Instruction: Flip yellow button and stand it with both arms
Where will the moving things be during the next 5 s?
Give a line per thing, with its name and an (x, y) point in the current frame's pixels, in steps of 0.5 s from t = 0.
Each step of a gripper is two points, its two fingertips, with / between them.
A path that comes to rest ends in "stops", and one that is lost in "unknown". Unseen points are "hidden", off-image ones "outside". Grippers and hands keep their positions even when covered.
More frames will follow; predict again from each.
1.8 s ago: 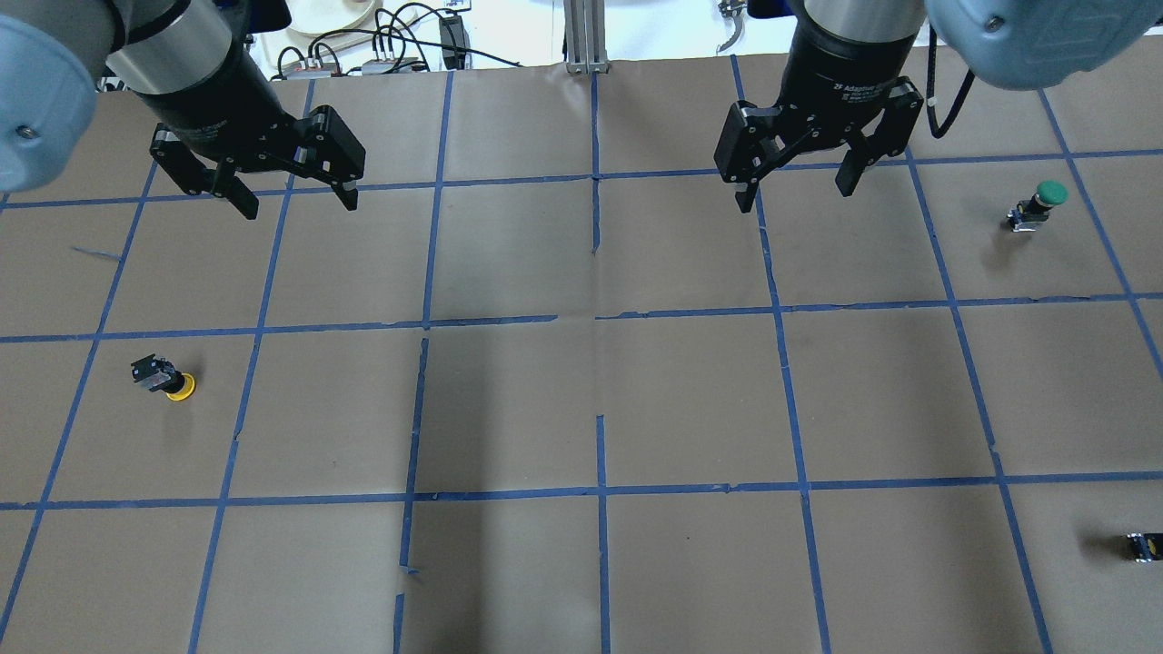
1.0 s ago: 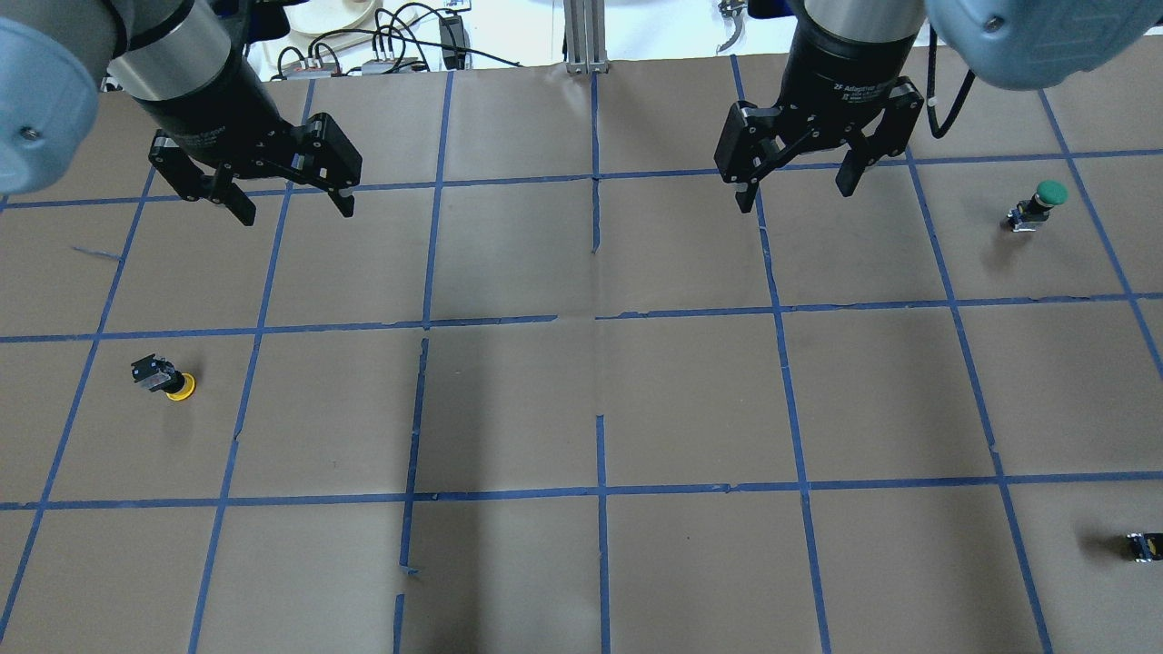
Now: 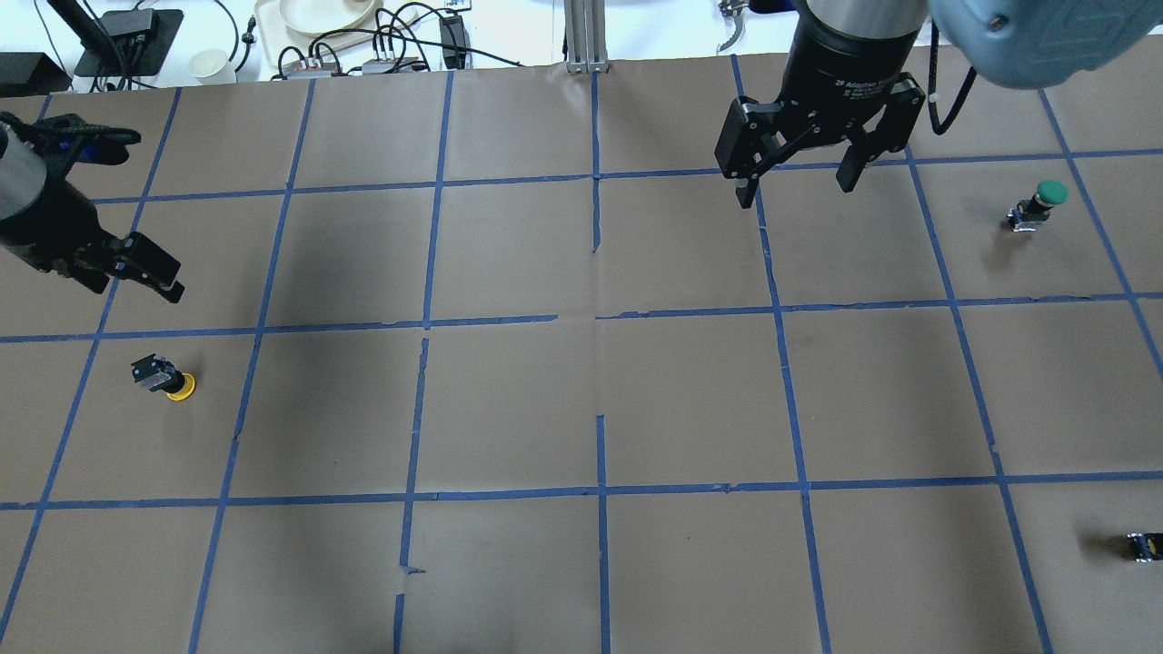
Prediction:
yellow push button: (164, 378) (164, 378) (164, 378) (164, 378) (165, 379) (168, 353) (204, 325) (331, 309) (460, 290) (543, 250) (593, 219)
robot's left gripper: (103, 283)/(174, 292) (83, 327)/(146, 337) (103, 346)/(163, 354) (121, 361)/(177, 366) (130, 366)/(177, 369) (127, 348)/(159, 351) (176, 309)/(205, 315) (310, 304)/(333, 310) (451, 282)/(467, 276) (533, 256)/(539, 238) (585, 229)/(585, 206)
robot's right gripper: (745, 200)/(838, 186) (757, 183)/(850, 171) (760, 178)/(853, 166) (760, 177)/(854, 165) (767, 174)/(860, 164) (771, 172)/(864, 162) (771, 172)/(865, 162) (773, 174)/(867, 163) (784, 162)/(880, 150) (796, 160)/(893, 157) (815, 172)/(898, 201)

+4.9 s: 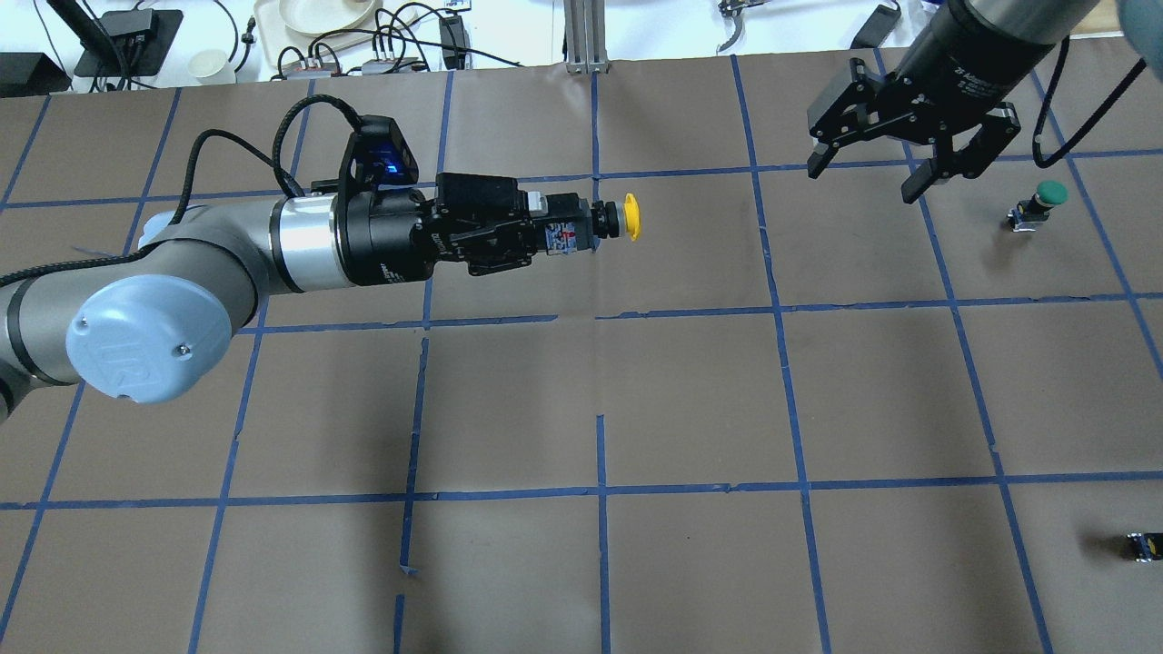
yellow push button: (589, 223) (611, 199) (621, 183) (626, 174) (629, 174) (631, 172) (631, 171) (631, 171) (631, 171) (637, 175) (662, 189)
robot's left gripper: (580, 234)/(581, 211) (603, 214)/(599, 185) (620, 193)/(611, 158) (621, 191)/(611, 156) (625, 191)/(615, 156) (627, 191)/(617, 155) (627, 189)/(617, 153) (627, 188)/(617, 152) (629, 191)/(619, 155) (621, 208)/(603, 143) (590, 217)/(576, 146)
robot's right gripper: (812, 171)/(899, 194) (803, 160)/(868, 219) (749, 103)/(782, 202) (689, 55)/(708, 166) (659, 69)/(678, 175) (658, 82)/(680, 187) (655, 97)/(675, 196) (649, 134)/(662, 199) (647, 139)/(657, 188) (647, 138)/(657, 185) (672, 151)/(683, 196)

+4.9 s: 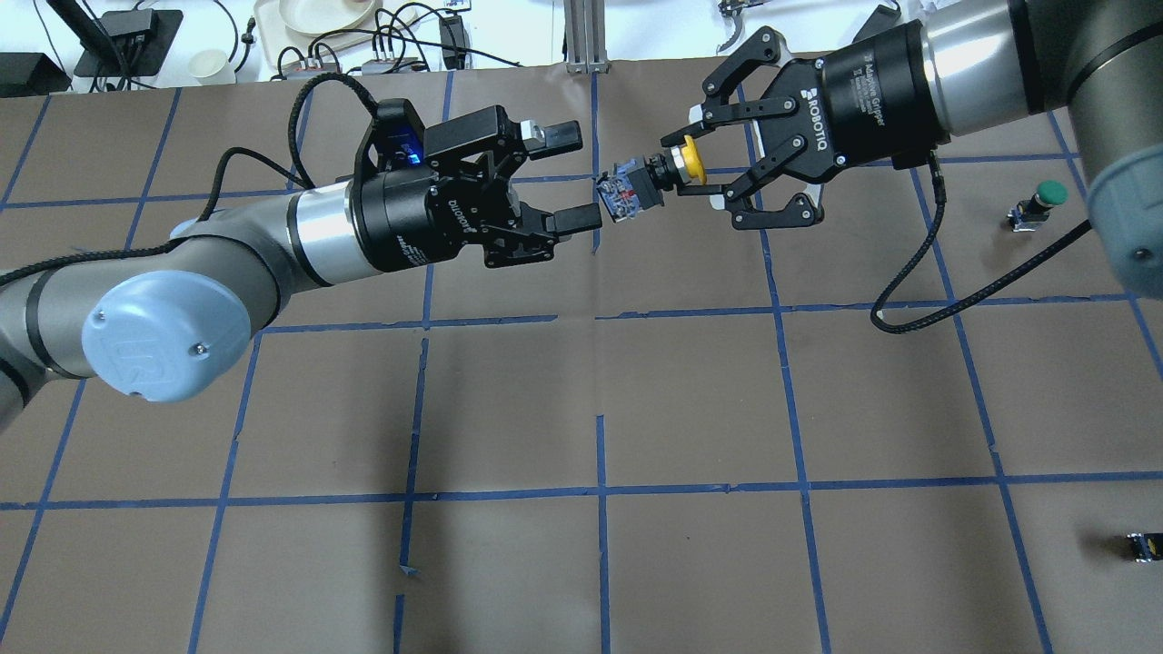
yellow push button: (649, 180) (718, 226) (788, 272) (874, 292) (959, 313) (1045, 333) (1075, 340) (1094, 345) (1090, 343) stops
robot's left gripper: (603, 212)/(587, 141) (521, 244)/(531, 188) (458, 257)/(497, 213) (402, 256)/(460, 226) (345, 243)/(423, 236) (305, 226)/(392, 235) (306, 221)/(394, 228) (302, 222)/(393, 223) (289, 226)/(382, 219) (257, 232)/(352, 220) (244, 225)/(342, 212)
robot's right gripper: (661, 144)/(671, 190) (721, 193)/(735, 233) (795, 241)/(812, 276) (903, 273)/(922, 305) (1001, 297)/(1014, 326) (1062, 311)/(1076, 339) (1105, 322)/(1119, 349) (1122, 319)/(1135, 346) (1106, 313)/(1118, 340) (1108, 320)/(1116, 348) (1122, 319)/(1119, 347)

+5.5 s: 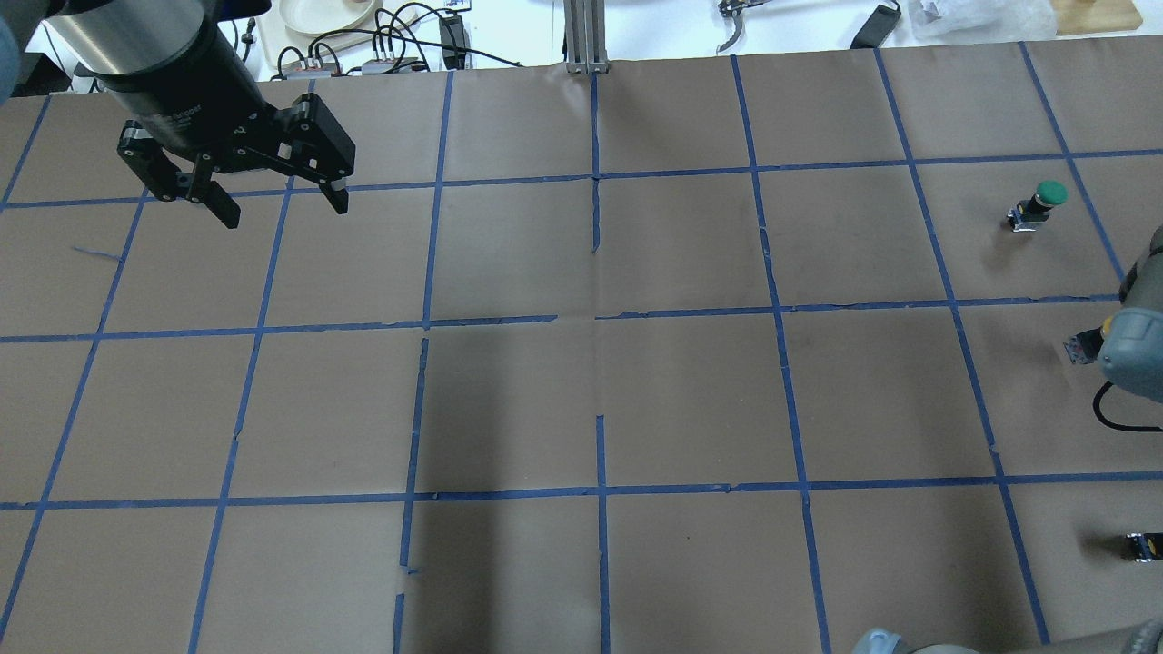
yellow push button: (1096, 342) (1096, 346) (1096, 361) (1106, 384) (1118, 411) stops
robot's right gripper: (1129, 325)/(1124, 353) (1130, 329)/(1126, 357) (1127, 344)/(1124, 372) outside outside outside (1156, 198)/outside (1067, 142)/(1152, 196) (895, 121)/(984, 146) (769, 113)/(859, 120) (766, 122)/(858, 116)

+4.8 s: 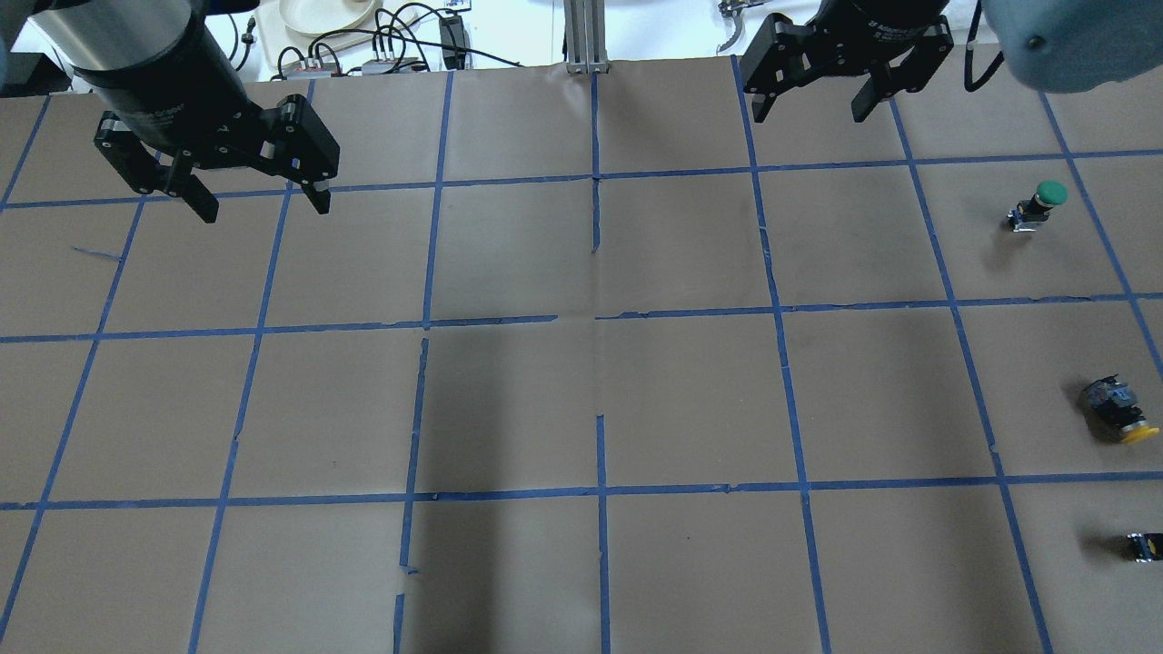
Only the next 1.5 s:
robot's right gripper: (760, 112)/(852, 114) (778, 141)/(871, 133) (787, 156)/(882, 147) (789, 155)/(883, 148)

